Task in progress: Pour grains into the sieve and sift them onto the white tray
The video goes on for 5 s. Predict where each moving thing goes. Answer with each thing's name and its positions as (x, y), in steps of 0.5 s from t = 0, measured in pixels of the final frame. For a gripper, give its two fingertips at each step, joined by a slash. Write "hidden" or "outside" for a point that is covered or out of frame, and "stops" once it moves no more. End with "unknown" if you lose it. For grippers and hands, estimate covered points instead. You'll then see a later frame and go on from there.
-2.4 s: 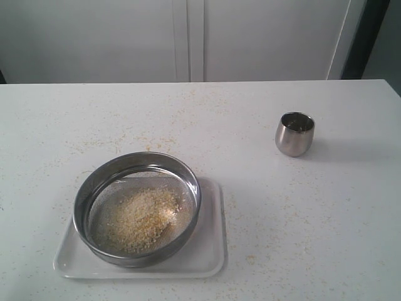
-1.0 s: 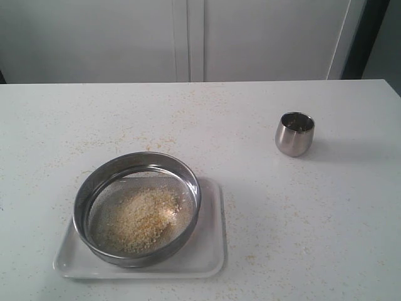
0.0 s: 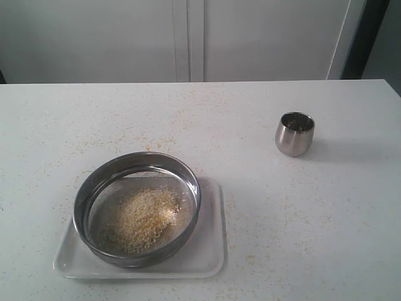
round metal sieve: (137, 209) (137, 209) (137, 209) (137, 209) (137, 209) (137, 209) (137, 209) (135, 209) (133, 212) (134, 219) (142, 219)
robot's left gripper: outside (52, 165)/(54, 165) (71, 161)/(73, 162) (72, 176)/(75, 177) (68, 182)/(89, 183) (73, 199)/(94, 200) (79, 205)/(100, 205) (85, 207)/(95, 207) (87, 208)/(93, 208) (80, 205)/(86, 205) (96, 205)/(101, 207)

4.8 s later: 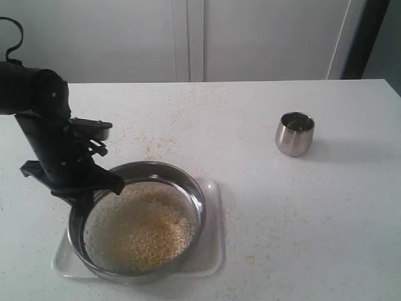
round metal sieve: (137, 222) (151, 214) (142, 209) (145, 201) (118, 202) (134, 189) (131, 200) (121, 194) (147, 200) (149, 209) (144, 207)
robot's left gripper: (88, 209)/(94, 210) (102, 201)/(108, 202) (83, 196)/(89, 196) (84, 197)/(91, 196) (50, 207)/(57, 206) (102, 200)/(108, 199) (77, 204)/(84, 204) (68, 205)/(75, 204) (93, 207)/(100, 206) (79, 207)/(85, 207) (77, 207)/(83, 206)

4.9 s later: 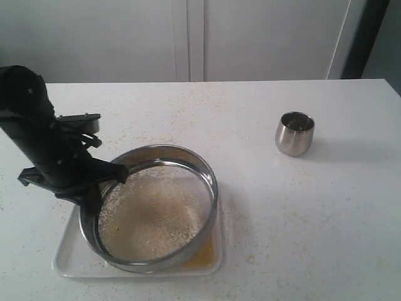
round metal sieve: (148, 209) (124, 199) (126, 202) (127, 203) (116, 196) (123, 198) (135, 203) (146, 208) (141, 207) (135, 207) (136, 204)
robot's left gripper: (95, 206)/(101, 206) (95, 200)/(101, 199) (68, 202)/(75, 201) (78, 202)/(84, 201) (75, 211)/(81, 209) (48, 219)/(55, 217) (75, 207)/(82, 206) (88, 206)/(94, 206) (55, 208)/(62, 208) (78, 204)/(85, 203) (84, 203)/(91, 203)

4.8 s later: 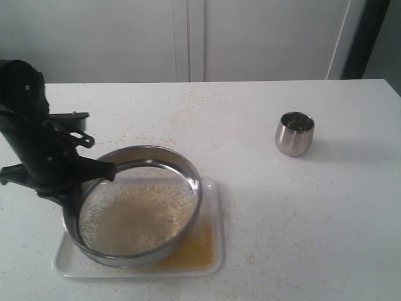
round metal sieve: (132, 206) (144, 207) (149, 205) (144, 194) (138, 180) (140, 158) (159, 132) (173, 112) (183, 105) (189, 113) (186, 126)
robot's left gripper: (76, 206)/(83, 206) (62, 205)/(68, 205) (86, 200)/(92, 199) (70, 205)/(76, 207) (77, 181)/(83, 182) (91, 132)/(97, 133) (115, 115)/(121, 116) (126, 108)/(131, 108) (138, 114)/(143, 113) (147, 126)/(152, 124) (143, 142)/(147, 140)

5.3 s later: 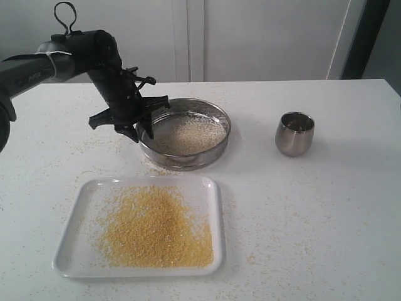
robot's left gripper: (138, 142)/(156, 137) (137, 140)/(157, 133) (135, 128)/(156, 121) (119, 106)/(121, 105) (103, 94)/(105, 94) (84, 82)/(87, 82) (75, 92)/(77, 92) (31, 109)/(34, 109) outside outside outside

